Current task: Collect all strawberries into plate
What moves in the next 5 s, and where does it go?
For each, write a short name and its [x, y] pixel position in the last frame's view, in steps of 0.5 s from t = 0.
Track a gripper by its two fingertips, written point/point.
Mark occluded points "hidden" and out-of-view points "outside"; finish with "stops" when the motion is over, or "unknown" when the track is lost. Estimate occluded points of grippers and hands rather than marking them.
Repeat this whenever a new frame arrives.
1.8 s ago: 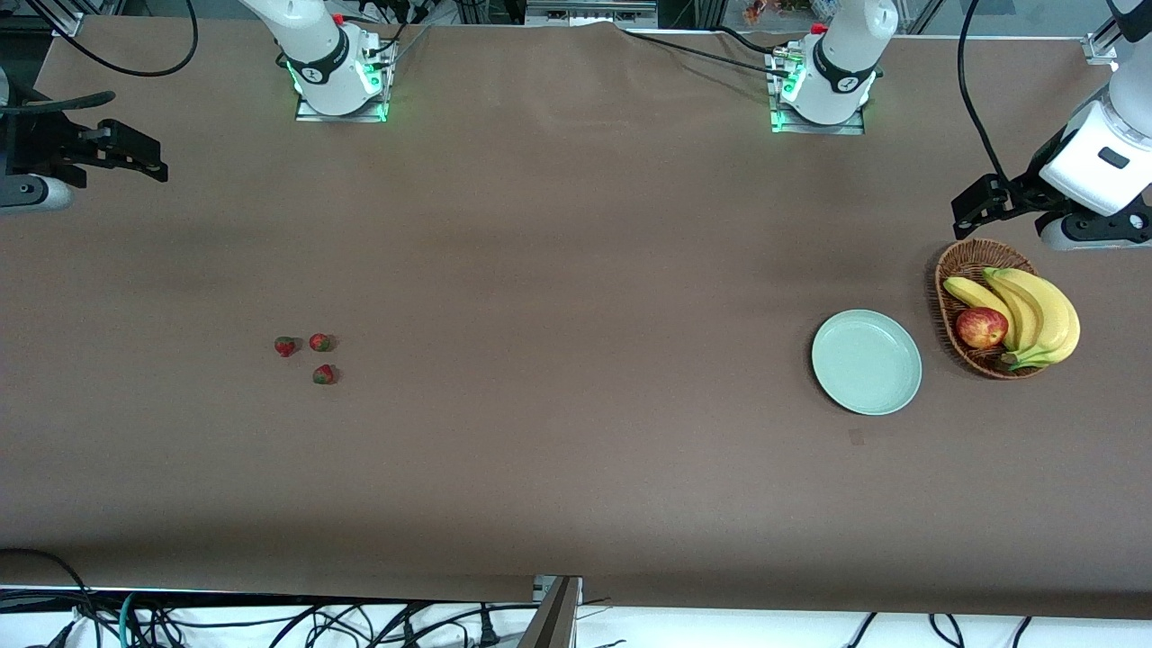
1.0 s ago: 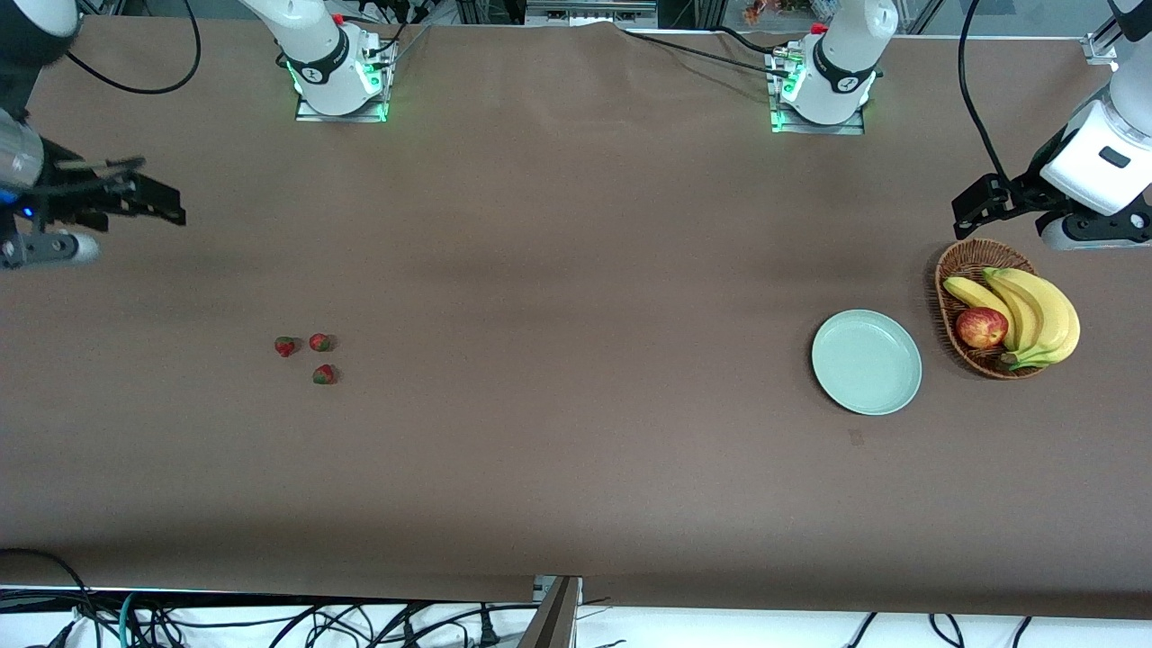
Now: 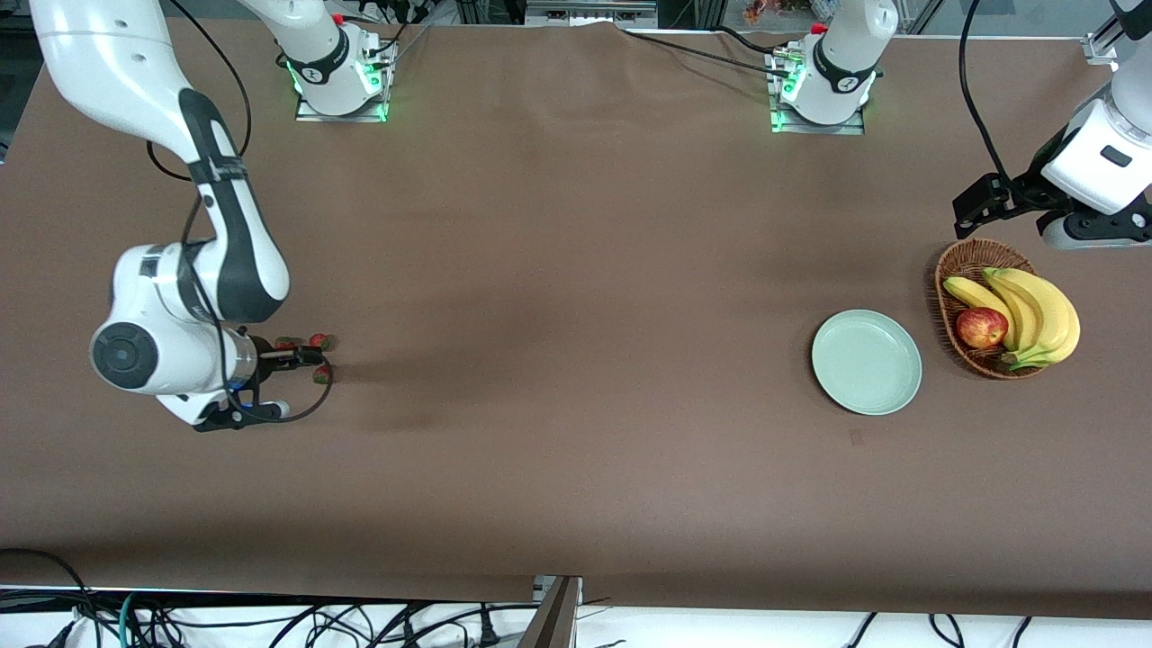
small red strawberry: [324, 374] [324, 374] [324, 374] [324, 374] hidden hidden hidden hidden hidden [648, 306] [648, 306]
robot's left gripper: [959, 232]/[1035, 228] [959, 232]/[1035, 228] [959, 232]/[1035, 228] [959, 232]/[1034, 228] [959, 232]/[1034, 228] [959, 232]/[1034, 228] [958, 232]/[1034, 228] [958, 232]/[1034, 228] [953, 233]/[1028, 230] [874, 234]/[938, 236] [752, 297]/[806, 303]
robot's right gripper: [261, 367]/[313, 360] [280, 385]/[328, 378] [289, 390]/[335, 383] [300, 385]/[332, 381] [314, 384]/[329, 382] [356, 386]/[371, 384] [510, 345]/[525, 349] [617, 318]/[631, 323] [627, 321]/[656, 330] [505, 366]/[554, 374] [351, 374]/[402, 369]

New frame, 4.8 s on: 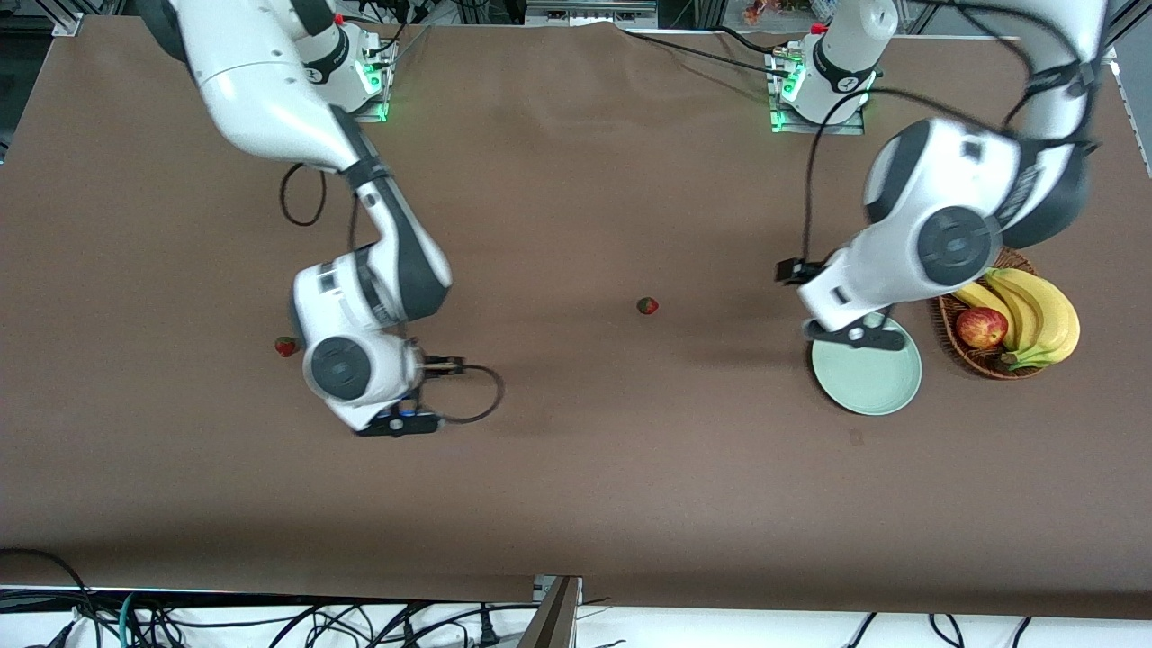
robot's left gripper: [788, 279]/[845, 287] [688, 297]/[738, 299] [646, 308]/[692, 307] [632, 308]/[677, 305] [627, 309]/[672, 305] [629, 309]/[664, 307] [647, 310]/[667, 308] [758, 319]/[781, 319] [850, 347]/[873, 350] [848, 350]/[870, 354] [840, 350]/[888, 359]
robot's right gripper: [395, 371]/[446, 368] [310, 365]/[360, 357] [294, 347]/[341, 336] [292, 345]/[336, 334] [298, 343]/[335, 335] [312, 344]/[328, 340] [376, 352]/[392, 350] [468, 342]/[484, 344] [591, 336]/[606, 340] [649, 331]/[663, 334] [612, 346]/[654, 355]

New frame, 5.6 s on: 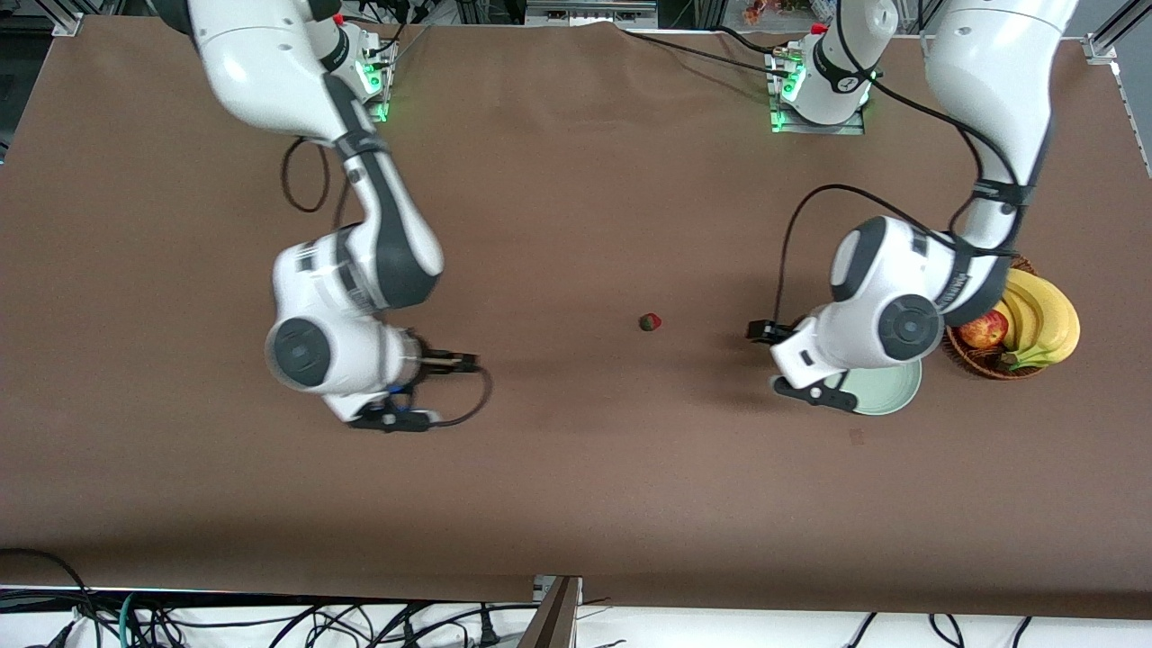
small red strawberry: [650, 322] hidden hidden hidden hidden hidden hidden hidden hidden hidden [830, 367]
robot's left gripper: [756, 337]/[805, 349] [651, 326]/[698, 326] [621, 323]/[666, 314] [625, 326]/[668, 316] [639, 326]/[657, 322] [678, 339]/[698, 333] [807, 359]/[829, 358] [830, 359]/[853, 361] [816, 358]/[864, 363] [749, 348]/[796, 348] [640, 334]/[685, 324]
robot's right gripper: [413, 363]/[464, 365] [277, 366]/[326, 355] [259, 366]/[305, 355] [265, 360]/[304, 350] [280, 353]/[295, 349] [319, 366]/[334, 363] [479, 351]/[492, 355] [613, 334]/[625, 341] [640, 330]/[661, 341] [548, 351]/[595, 366] [385, 345]/[441, 345]

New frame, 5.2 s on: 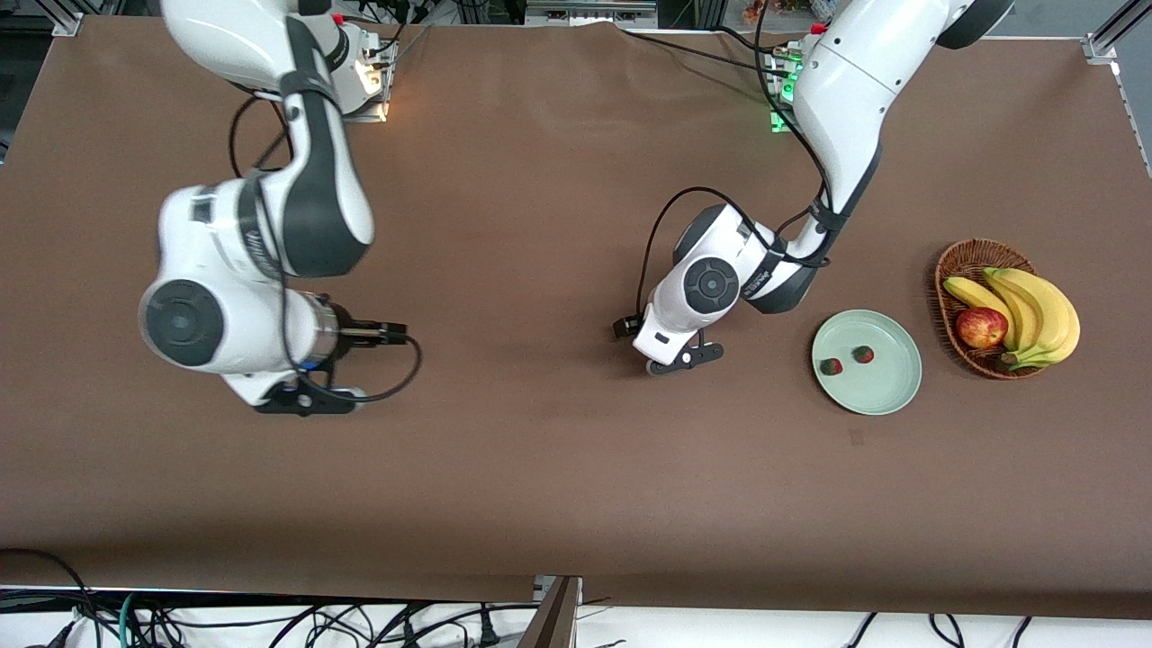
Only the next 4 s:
robot's left gripper: [628, 330]/[671, 319] [628, 334]/[667, 323] [651, 333]/[667, 328] [760, 347]/[779, 346] [857, 362]/[877, 367] [864, 369]/[887, 377] [859, 367]/[911, 386] [950, 317]/[1026, 334] [982, 299]/[1063, 312]
robot's right gripper: [334, 335]/[393, 336] [220, 283]/[286, 282] [126, 219]/[197, 216] [93, 185]/[169, 182] [111, 179]/[188, 175] stops

